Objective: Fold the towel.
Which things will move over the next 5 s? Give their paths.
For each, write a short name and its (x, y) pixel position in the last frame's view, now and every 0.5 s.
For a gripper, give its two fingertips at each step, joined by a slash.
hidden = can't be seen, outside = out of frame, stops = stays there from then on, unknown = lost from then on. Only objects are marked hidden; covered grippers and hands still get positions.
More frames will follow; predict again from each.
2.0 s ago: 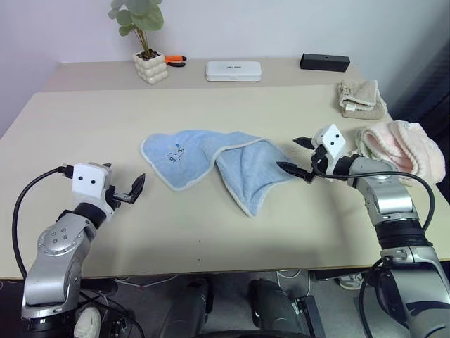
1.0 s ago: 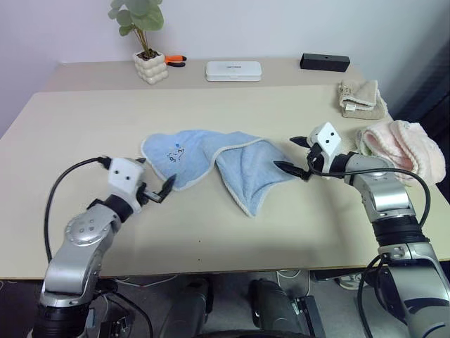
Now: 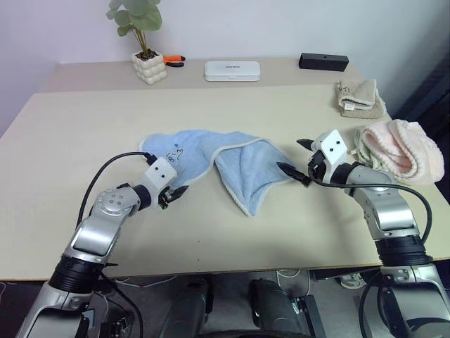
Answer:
light blue towel: (220, 164) (222, 163) (224, 163) (202, 126) (181, 89) (194, 172) stops
left gripper: (169, 172)/(189, 185) (168, 172)/(175, 176) (156, 166)/(160, 168) (118, 130)/(122, 132) (81, 93)/(85, 95) (94, 195)/(98, 197) (95, 175)/(103, 177) (88, 167)/(111, 173) (105, 147)/(128, 156) (194, 167)/(209, 182) (193, 171)/(209, 186)
right gripper: (296, 141)/(276, 163) (295, 149)/(280, 164) (294, 159)/(284, 166) (294, 111)/(289, 118) (293, 63)/(294, 69) (291, 166)/(290, 170) (276, 143)/(274, 150) (279, 134)/(269, 156) (316, 144)/(295, 165) (283, 183)/(262, 181) (276, 173)/(270, 164)

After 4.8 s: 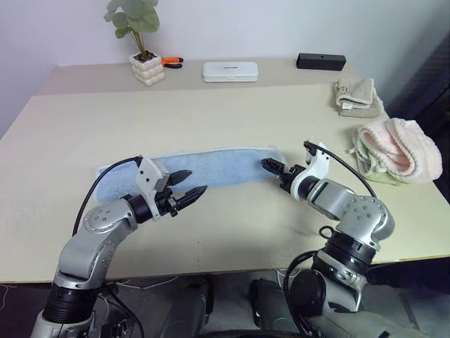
light blue towel: (192, 173) (195, 171) (196, 173) (198, 175) (198, 176) (198, 177) (198, 177) (198, 177) (190, 177) (181, 178) (171, 178)
left gripper: (193, 171)/(207, 186) (195, 171)/(210, 186) (193, 170)/(208, 184) (190, 170)/(206, 184) (177, 174)/(194, 186) (164, 178)/(182, 188) (148, 203)/(166, 195) (143, 192)/(149, 181) (145, 180)/(153, 175) (149, 171)/(161, 172) (152, 163)/(170, 170)
right gripper: (271, 175)/(262, 161) (283, 171)/(282, 168) (252, 173)/(251, 175) (224, 179)/(222, 183) (220, 180)/(219, 183) (217, 180)/(215, 182) (216, 140)/(206, 168) (213, 138)/(202, 174) (215, 142)/(205, 175) (219, 145)/(209, 174) (222, 147)/(212, 173)

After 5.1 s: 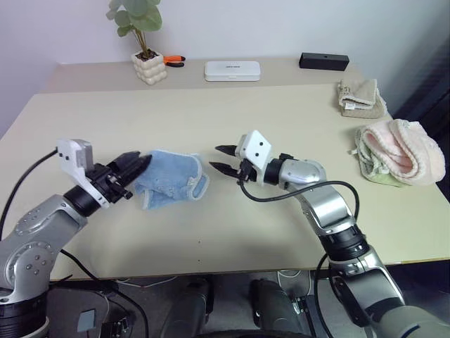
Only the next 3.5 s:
light blue towel: (171, 178) (169, 182) (167, 182) (164, 183) (205, 170) (304, 142) (324, 143) (325, 145)
left gripper: (140, 152)/(152, 155) (141, 178)/(155, 182) (127, 167)/(142, 171) (133, 170)/(148, 176) (149, 168)/(163, 174) (182, 159)/(194, 167) (192, 159)/(204, 167) (156, 152)/(169, 159)
right gripper: (214, 148)/(209, 162) (187, 182)/(184, 185) (212, 158)/(191, 176) (195, 174)/(181, 182) (219, 172)/(217, 171) (309, 153)/(309, 149) (338, 152)/(336, 138) (330, 125)/(309, 140)

